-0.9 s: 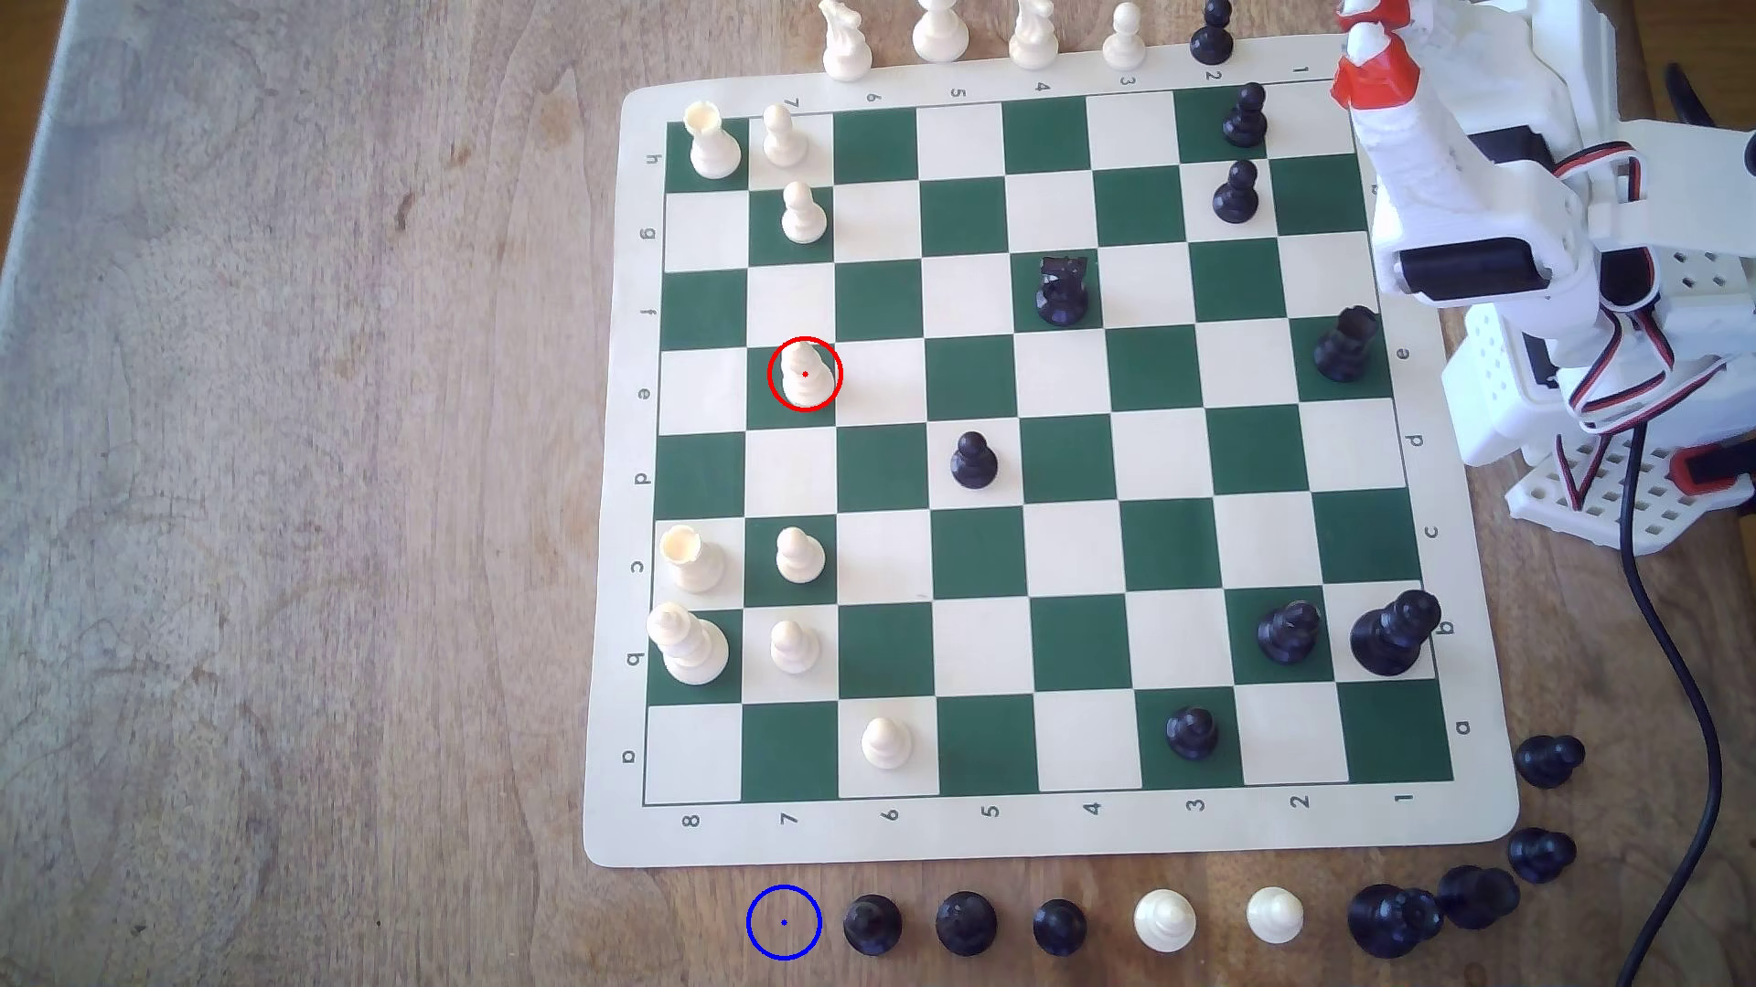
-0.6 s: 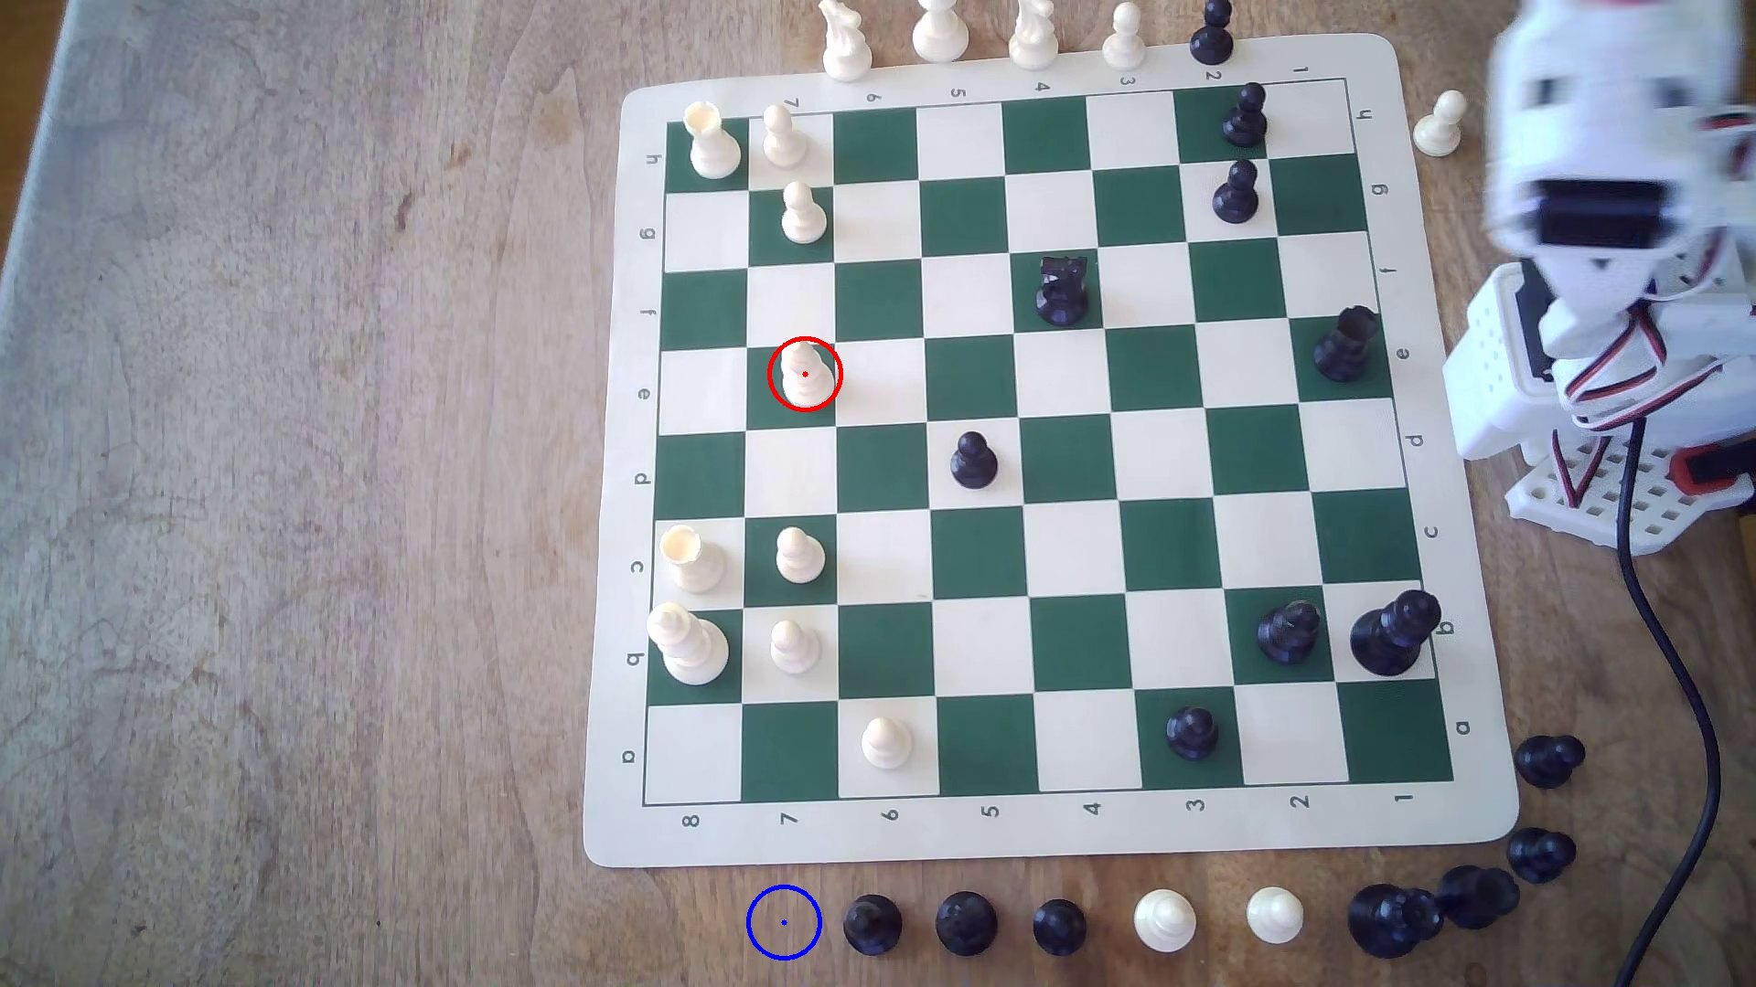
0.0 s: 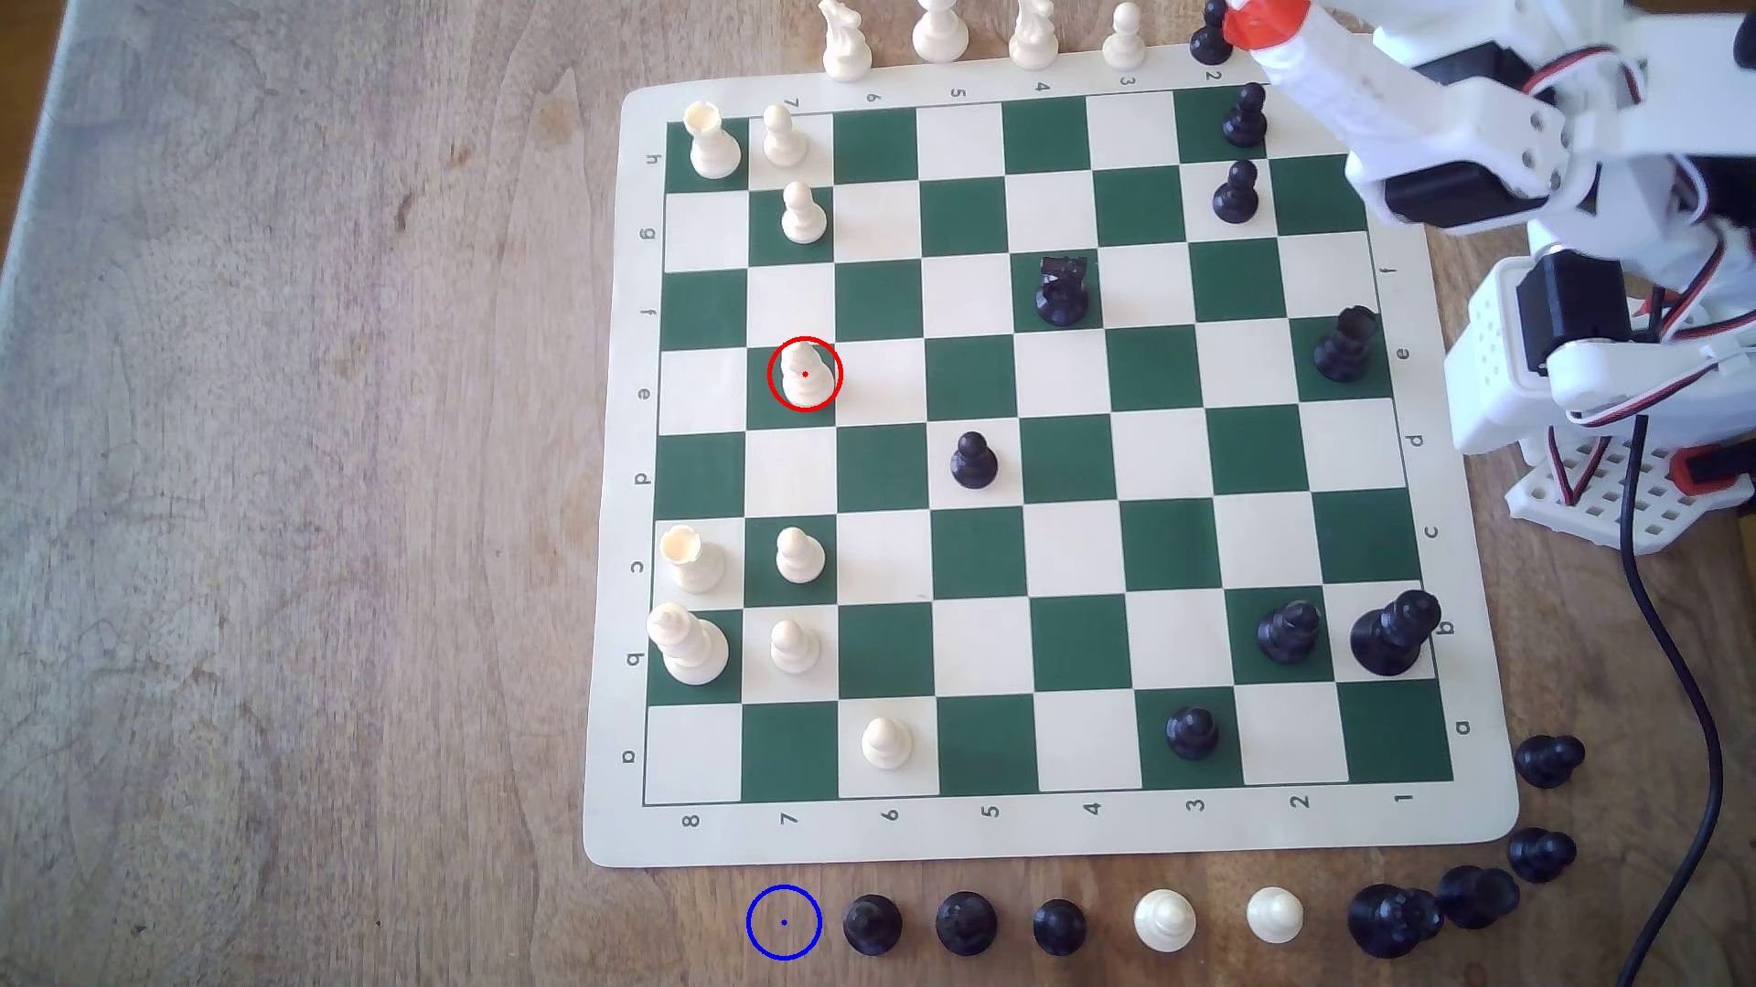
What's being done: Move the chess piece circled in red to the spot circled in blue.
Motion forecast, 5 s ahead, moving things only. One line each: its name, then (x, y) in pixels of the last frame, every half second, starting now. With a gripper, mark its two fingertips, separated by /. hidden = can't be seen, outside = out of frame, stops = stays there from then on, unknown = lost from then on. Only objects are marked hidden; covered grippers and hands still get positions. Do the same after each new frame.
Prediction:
gripper: (1154, 48)/(1154, 47) (967, 148)/(967, 148) (895, 247)/(895, 225) (827, 298)/(831, 258) (839, 326)/(846, 273) (787, 338)/(795, 279) (778, 360)/(783, 312) (785, 381)/(789, 343) (785, 383)/(789, 343) (789, 385)/(793, 353) (789, 396)/(790, 378)

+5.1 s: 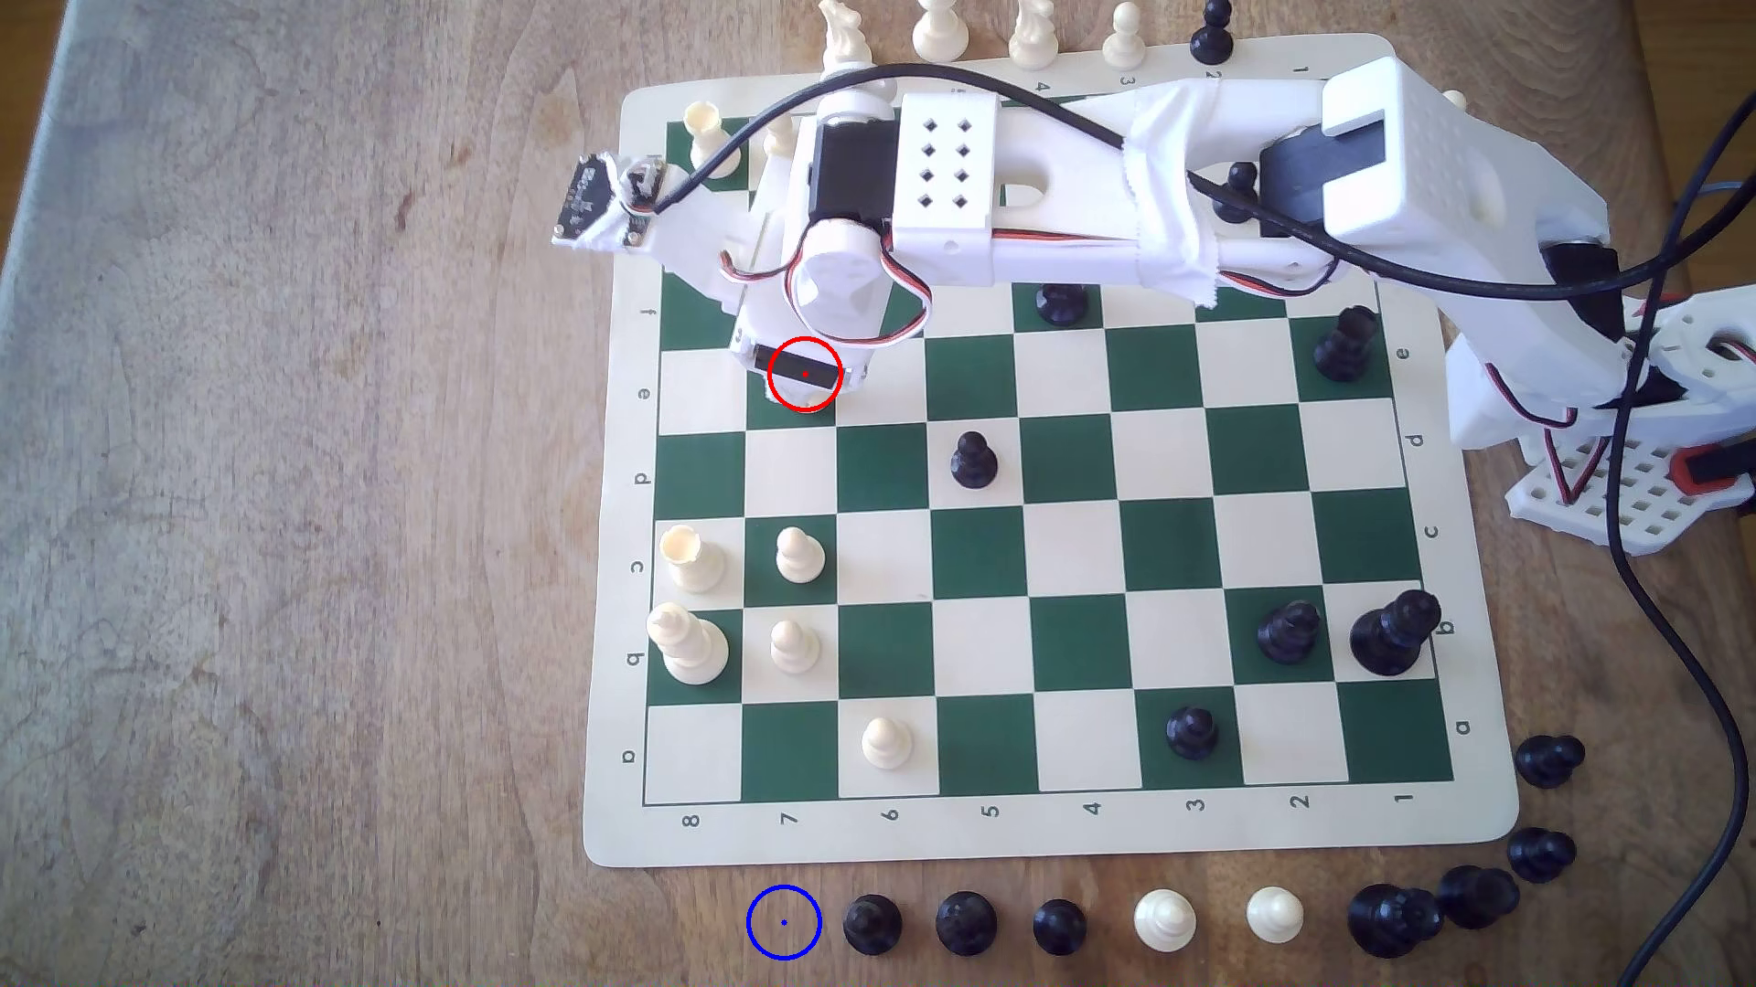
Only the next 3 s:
white chess bishop: hidden hidden (807, 833) (782, 853) (776, 873) (790, 901) (790, 909)
gripper: (788, 396)/(789, 377) (759, 517)/(757, 495) (822, 837)/(812, 812) (788, 880)/(779, 856) (790, 891)/(782, 869) (810, 911)/(801, 890) (807, 925)/(798, 903)

